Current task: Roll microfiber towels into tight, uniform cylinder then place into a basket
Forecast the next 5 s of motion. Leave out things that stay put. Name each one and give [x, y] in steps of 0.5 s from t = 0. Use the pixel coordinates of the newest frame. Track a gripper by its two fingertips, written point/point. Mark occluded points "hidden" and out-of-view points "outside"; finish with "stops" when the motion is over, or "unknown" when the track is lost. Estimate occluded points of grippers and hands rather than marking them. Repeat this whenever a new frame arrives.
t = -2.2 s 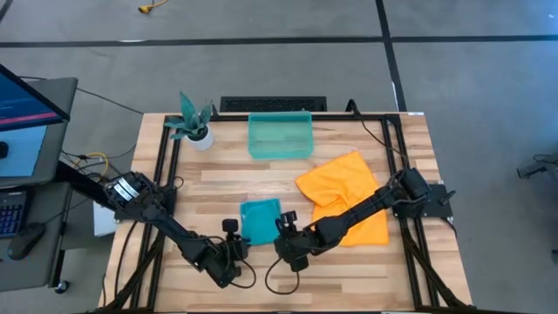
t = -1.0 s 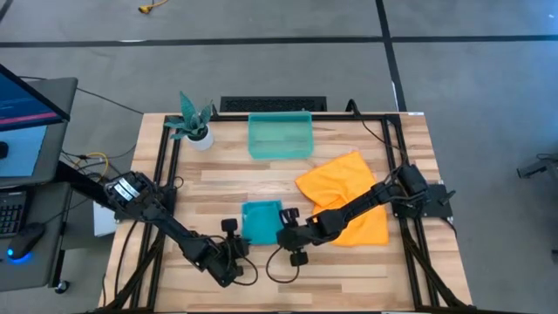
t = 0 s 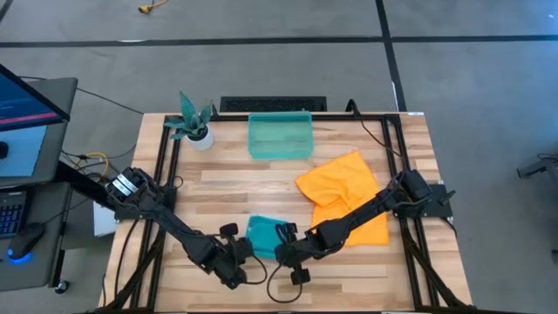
teal microfiber towel: [266, 238] [269, 237] [275, 227] [280, 221] [282, 225] [284, 225] [285, 217] [283, 213] [283, 213] [283, 211] [282, 207]
robot's left gripper: [247, 252]/[247, 252] [248, 249]/[248, 250] [252, 228]/[252, 228] [259, 219]/[259, 219] [260, 225]/[260, 225] [262, 233]/[262, 234] [261, 220]/[261, 221] stops
robot's right gripper: [281, 260]/[281, 259] [284, 260]/[284, 259] [283, 253]/[283, 252] [287, 252]/[287, 252] [290, 254]/[290, 254] [294, 261]/[294, 260] [294, 252]/[294, 250] [292, 260]/[290, 254] [276, 250]/[275, 246] [277, 229]/[277, 225] [286, 222]/[286, 220]

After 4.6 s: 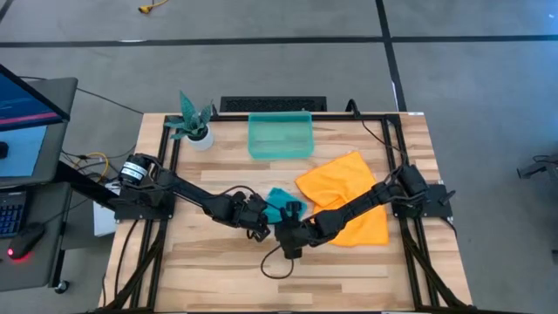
teal microfiber towel: [282, 210] [282, 207] [281, 207] [280, 207] [279, 207] [278, 207] [279, 207] [281, 209] [277, 214] [273, 224] [272, 224]
robot's left gripper: [257, 219]/[258, 219] [258, 219]/[258, 220] [258, 219]/[258, 219] [257, 216]/[260, 221] [257, 220]/[259, 227] [262, 223]/[262, 230] [264, 213]/[266, 220] [260, 218]/[262, 224] [253, 229]/[255, 235] [251, 237]/[252, 243] [252, 236]/[253, 243]
robot's right gripper: [279, 226]/[279, 223] [286, 221]/[286, 220] [286, 221]/[286, 220] [286, 223]/[286, 221] [286, 223]/[286, 221] [286, 223]/[286, 222] [286, 224]/[286, 222] [286, 230]/[287, 224] [289, 239]/[289, 230] [290, 252]/[287, 245] [285, 249]/[283, 241]

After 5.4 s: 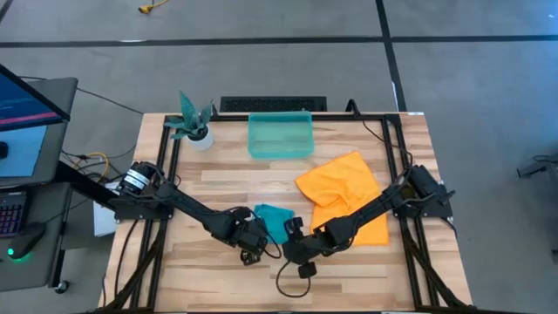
robot's right gripper: [286, 253]/[284, 245] [282, 250]/[280, 243] [284, 246]/[282, 239] [283, 240]/[281, 232] [287, 237]/[286, 230] [289, 242]/[288, 235] [287, 250]/[286, 241] [285, 240]/[282, 227] [285, 235]/[284, 229] [285, 233]/[285, 231] [286, 240]/[286, 239]

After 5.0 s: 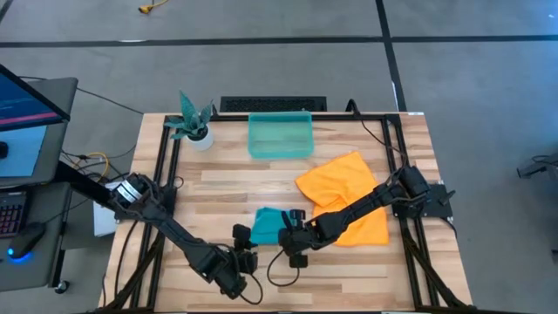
teal microfiber towel: [271, 226] [270, 227] [272, 232] [270, 245] [270, 246] [270, 242] [270, 240] stops
robot's left gripper: [258, 244]/[257, 251] [256, 234]/[256, 241] [256, 241]/[256, 241] [248, 262]/[248, 262] [241, 261]/[241, 261] [243, 247]/[243, 247] [245, 244]/[246, 244] [238, 244]/[238, 245] stops
robot's right gripper: [286, 240]/[286, 239] [285, 240]/[285, 239] [286, 248]/[286, 247] [284, 266]/[284, 265] [283, 269]/[283, 268] [283, 267]/[283, 266] [285, 262]/[285, 259] [286, 265]/[284, 254] [272, 264]/[269, 255] [274, 248]/[273, 242] [276, 244]/[275, 239]

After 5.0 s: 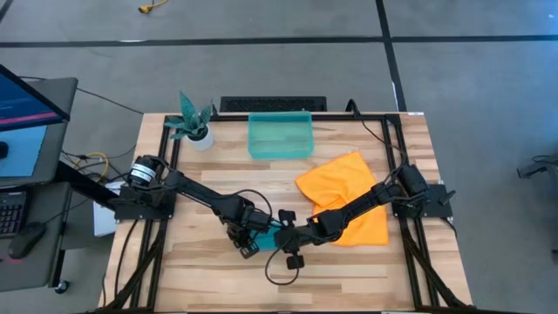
robot's left gripper: [239, 245]/[240, 246] [237, 243]/[239, 250] [236, 234]/[238, 242] [251, 249]/[251, 258] [252, 236]/[253, 244] [247, 234]/[248, 241] stops
robot's right gripper: [276, 244]/[275, 239] [277, 244]/[276, 239] [277, 244]/[276, 239] [277, 244]/[276, 239] [277, 244]/[276, 239] [277, 245]/[276, 239] [278, 250]/[277, 239] [271, 255]/[267, 243] [274, 248]/[270, 238] [273, 241]/[271, 231] [272, 233]/[272, 228]

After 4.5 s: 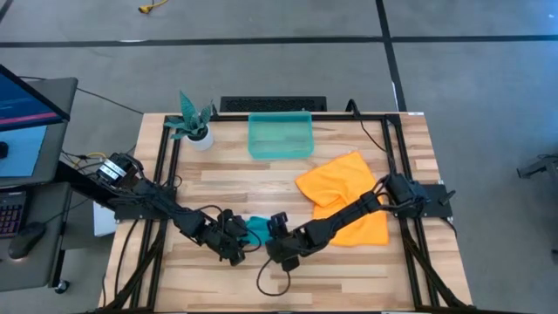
robot's left gripper: [247, 235]/[249, 242] [247, 236]/[248, 243] [246, 238]/[247, 245] [244, 242]/[245, 249] [246, 244]/[246, 252] [252, 247]/[251, 255] [249, 241]/[249, 249] [248, 233]/[248, 240] [248, 228]/[248, 235] [246, 236]/[246, 237] [237, 255]/[238, 255]
robot's right gripper: [273, 241]/[271, 231] [272, 233]/[272, 228] [272, 234]/[272, 232] [271, 240]/[271, 238] [271, 241]/[271, 239] [271, 241]/[271, 239] [271, 241]/[271, 239] [272, 242]/[272, 241] [272, 244]/[272, 243] [273, 245]/[273, 244] [268, 266]/[268, 264]

